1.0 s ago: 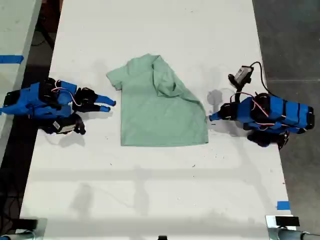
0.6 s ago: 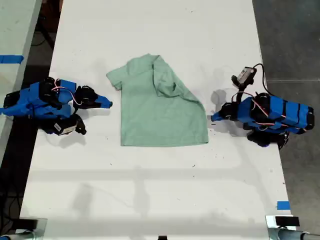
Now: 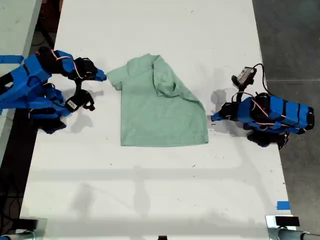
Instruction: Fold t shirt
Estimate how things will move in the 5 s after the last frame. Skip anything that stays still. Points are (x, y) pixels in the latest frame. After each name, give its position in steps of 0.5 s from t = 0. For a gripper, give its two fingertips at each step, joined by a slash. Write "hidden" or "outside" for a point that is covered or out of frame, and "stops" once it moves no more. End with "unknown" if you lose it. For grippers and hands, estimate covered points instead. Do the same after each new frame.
robot's left gripper: (106, 81)/(106, 81) (105, 67)/(109, 67) (109, 72)/(114, 72) (111, 72)/(111, 72) (142, 73)/(142, 73) (154, 86)/(158, 86) (141, 70)/(141, 70) (105, 84)/(105, 84) (112, 103)/(112, 103) stops

